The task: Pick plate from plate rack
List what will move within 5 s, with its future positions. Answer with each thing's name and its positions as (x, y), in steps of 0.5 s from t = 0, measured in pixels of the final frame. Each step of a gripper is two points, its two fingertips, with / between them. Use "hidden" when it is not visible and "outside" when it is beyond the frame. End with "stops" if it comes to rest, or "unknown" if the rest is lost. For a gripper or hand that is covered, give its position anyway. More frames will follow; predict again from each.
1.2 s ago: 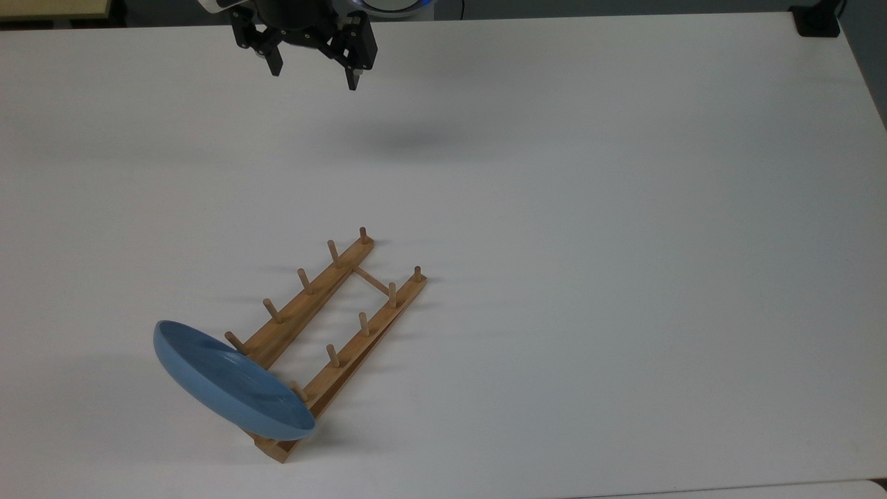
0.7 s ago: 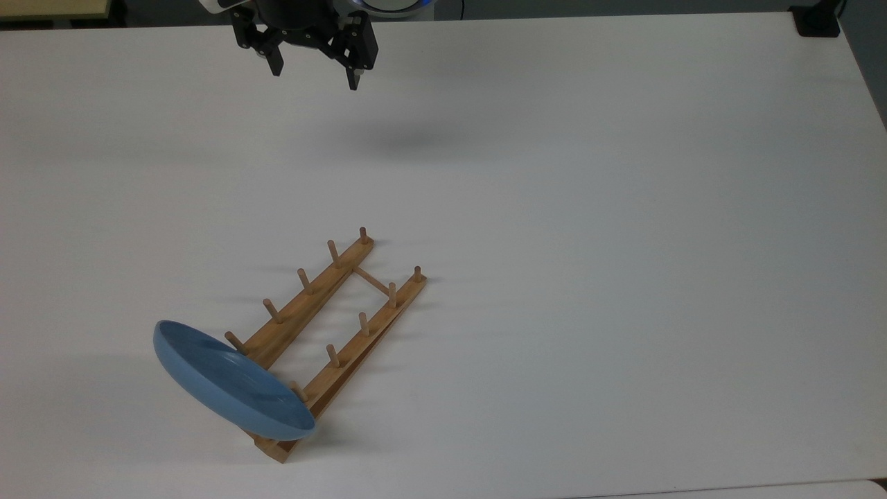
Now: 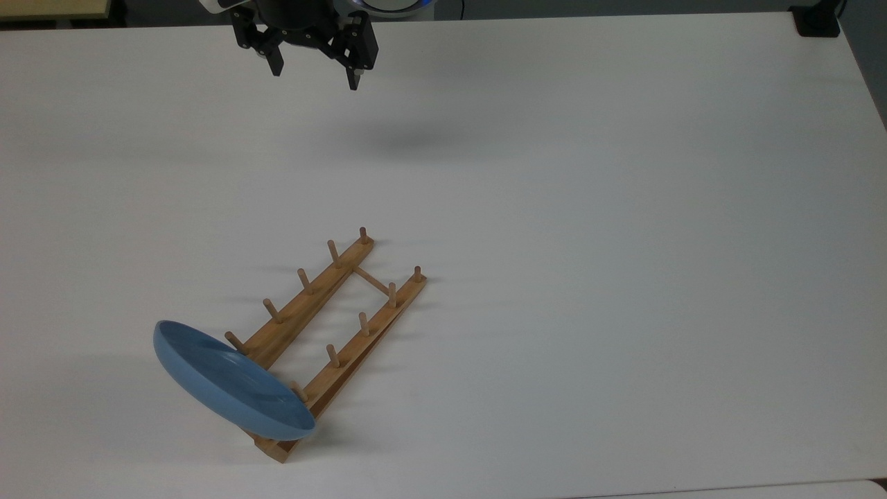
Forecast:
blue plate: (233, 381) (233, 381) (233, 381) (233, 381) (233, 381) (233, 384) (222, 395) (181, 380) (225, 336) (394, 234) (421, 165)
wooden plate rack: (323, 342) (323, 342) (323, 342) (323, 342) (323, 342) (323, 344) (325, 367) (324, 380) stops
gripper: (282, 72)/(352, 84) (283, 101)/(355, 113) (244, 153)/(323, 162) (155, 247)/(224, 258) (109, 306)/(167, 319) (134, 347)/(178, 355) (152, 353)/(159, 355) (105, 330)/(113, 331) (137, 273)/(144, 275) (355, 206)/(360, 207) (368, 144)/(372, 143)

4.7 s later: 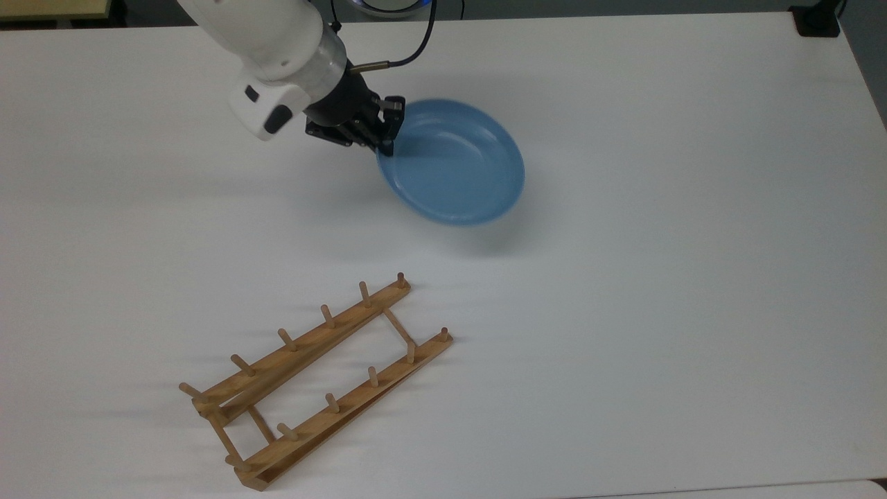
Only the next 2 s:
blue plate: (450, 161) (392, 168) (356, 174) stops
gripper: (384, 154)/(389, 153) (336, 158)/(340, 157) (292, 178)/(307, 176) (250, 168)/(308, 170) (263, 76)/(333, 86)

